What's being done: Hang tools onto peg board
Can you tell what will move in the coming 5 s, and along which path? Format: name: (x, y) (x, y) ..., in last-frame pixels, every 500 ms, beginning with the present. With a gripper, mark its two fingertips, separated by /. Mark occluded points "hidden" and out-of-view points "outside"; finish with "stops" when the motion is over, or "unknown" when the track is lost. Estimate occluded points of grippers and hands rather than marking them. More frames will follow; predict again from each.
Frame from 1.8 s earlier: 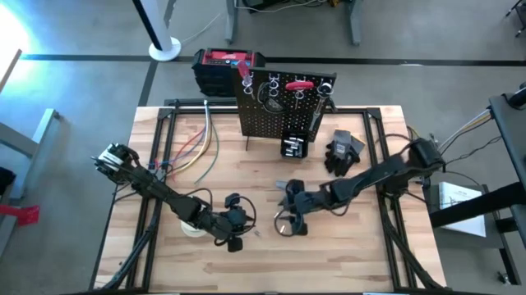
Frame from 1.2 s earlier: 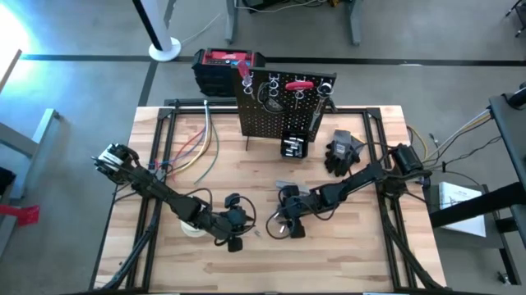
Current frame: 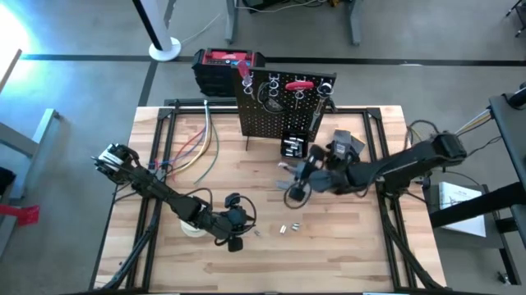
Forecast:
silver socket: (282, 165) (287, 146) stops
slim silver socket: (305, 196) (305, 196) (305, 196) (305, 196) (305, 195) (304, 195) (304, 194) (299, 163) (295, 149) stops
robot's left gripper: (255, 221)/(255, 225) (255, 220)/(255, 225) (255, 220)/(255, 225) (254, 215)/(254, 219) (252, 210)/(253, 215) stops
robot's right gripper: (285, 166)/(286, 165) (295, 147)/(298, 144) (296, 153)/(303, 146) (306, 193)/(311, 186) (308, 202)/(313, 196) (304, 198)/(309, 193) (305, 197)/(306, 196) (298, 167)/(298, 167) (293, 150)/(298, 146) (288, 206)/(289, 193) (295, 231)/(297, 219)

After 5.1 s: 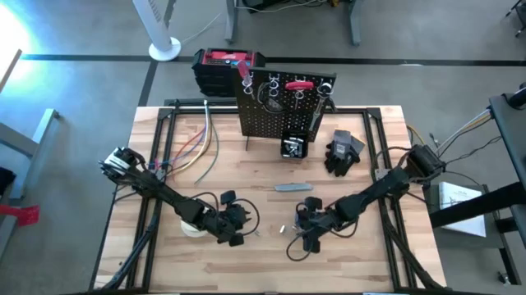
small silver socket: (297, 225) (296, 225) (284, 212) (255, 180) (251, 154) (258, 161) (264, 164) (271, 167) (279, 168) (288, 169) (293, 149)
robot's left gripper: (250, 214)/(250, 218) (250, 214)/(250, 218) (250, 214)/(250, 218) (250, 214)/(251, 218) (242, 202)/(244, 206) (254, 178)/(256, 182) (268, 165)/(272, 175) (270, 166)/(274, 173) (275, 173)/(276, 174) (287, 169)/(287, 170) (296, 147)/(297, 149)
robot's right gripper: (297, 233)/(298, 222) (297, 229)/(297, 223) (297, 223)/(297, 223) (290, 186)/(290, 186) (284, 171)/(284, 171) (282, 183)/(283, 181) (289, 186)/(291, 183) (298, 188)/(300, 185) (299, 189)/(300, 187) (301, 188)/(302, 187) (304, 190)/(304, 189)

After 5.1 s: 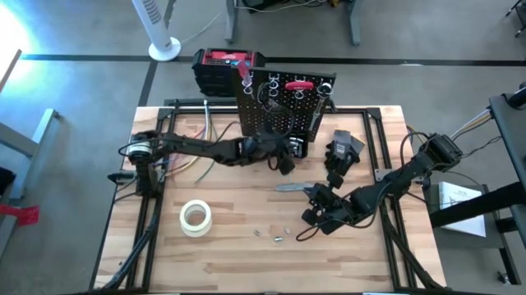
small steel socket: (257, 234) (257, 234) hidden (257, 234) (259, 233) (262, 233) (272, 232) (281, 231) (289, 229) (288, 217) (289, 184)
robot's left gripper: (293, 143)/(295, 146) (292, 153)/(297, 164) (275, 202)/(276, 215) (249, 211)/(250, 224) (237, 195)/(241, 207) (234, 193)/(239, 205) (234, 195)/(239, 207) (236, 196)/(241, 208) (238, 197)/(243, 208) (238, 196)/(243, 208) (244, 199)/(249, 211)
robot's right gripper: (304, 190)/(304, 189) (306, 192)/(306, 191) (294, 216)/(294, 215) (271, 230)/(272, 225) (257, 234)/(257, 224) (260, 235)/(261, 227) (268, 227)/(269, 219) (287, 232)/(289, 225) (290, 231)/(292, 224) (289, 221)/(289, 220) (291, 186)/(292, 185)

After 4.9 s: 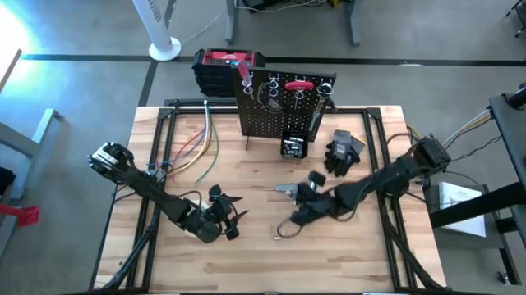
large silver socket: (278, 238) (278, 238) (278, 238) (278, 238) (278, 238) (278, 238) (278, 238) (278, 226) (281, 182) (286, 153) (290, 141)
small silver socket: (284, 233) (284, 233) (284, 233) (284, 233) (284, 233) (284, 233) hidden hidden (292, 232) (297, 227) hidden
small steel socket: (288, 193) (290, 147) (289, 145) (290, 149) (290, 149) (290, 149) (290, 149) (290, 149) (290, 149) hidden hidden
robot's left gripper: (242, 198)/(247, 210) (250, 206)/(253, 218) (253, 209)/(256, 221) (258, 216)/(260, 229) (265, 225)/(265, 238) (265, 225)/(265, 238) (265, 224)/(265, 237) (265, 223)/(265, 236) (264, 218)/(265, 231) (262, 217)/(264, 230) (260, 217)/(262, 229)
robot's right gripper: (291, 195)/(292, 194) (293, 154)/(294, 153) (292, 148)/(300, 142) (287, 200)/(292, 188) (288, 230)/(288, 219) (280, 239)/(280, 228) (277, 243)/(276, 233) (276, 232)/(276, 230) (283, 184)/(284, 183) (290, 147)/(292, 145) (290, 149)/(297, 141)

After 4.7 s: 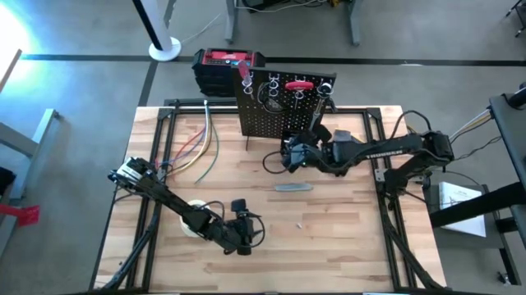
small silver socket: (299, 225) hidden hidden (311, 215) (308, 212) (303, 210) (298, 207) (295, 206) (292, 205) (291, 204) (288, 190)
robot's right gripper: (292, 142)/(296, 138) (290, 167)/(297, 157) (304, 213)/(309, 204) (315, 215)/(321, 207) (312, 218)/(316, 211) (308, 216)/(312, 206) (299, 213)/(307, 198) (294, 211)/(299, 199) (290, 207)/(293, 199) (291, 204)/(292, 202) (285, 198)/(286, 196)

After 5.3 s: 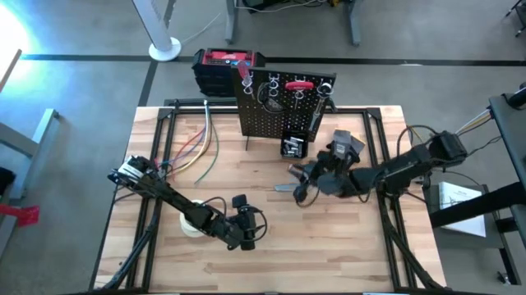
small silver socket: (290, 168) (287, 145) stops
robot's left gripper: (262, 212)/(264, 224) (262, 212)/(264, 224) (262, 212)/(264, 224) (264, 205)/(267, 217) (265, 202)/(268, 214) (266, 196)/(269, 207) (266, 193)/(271, 204) (281, 193)/(285, 204) (285, 189)/(289, 200) (288, 190)/(289, 193) (288, 191)/(289, 194)
robot's right gripper: (289, 169)/(291, 168) (291, 150)/(297, 144) (284, 169)/(292, 156) (294, 200)/(297, 187) (295, 191)/(298, 179) (296, 192)/(297, 188) (295, 192)/(296, 187) (300, 191)/(302, 186) stops

